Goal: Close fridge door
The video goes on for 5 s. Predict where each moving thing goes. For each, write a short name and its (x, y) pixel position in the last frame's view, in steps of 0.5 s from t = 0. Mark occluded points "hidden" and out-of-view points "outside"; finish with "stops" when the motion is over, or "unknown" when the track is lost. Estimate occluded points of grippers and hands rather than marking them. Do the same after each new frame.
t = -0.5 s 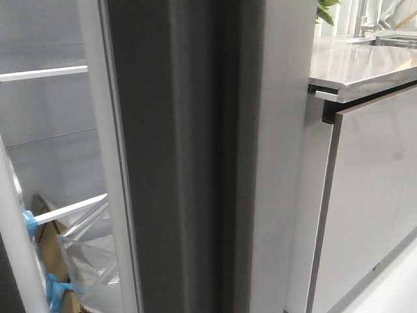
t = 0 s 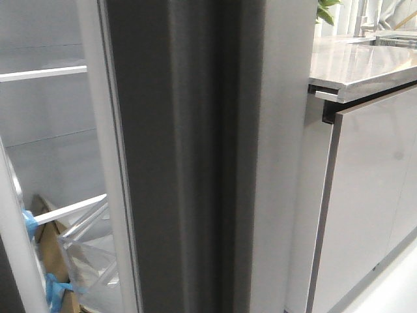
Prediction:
dark gray fridge door: (201, 155) (200, 155) (200, 155) (195, 155) (174, 152) (156, 152) (153, 153) stops

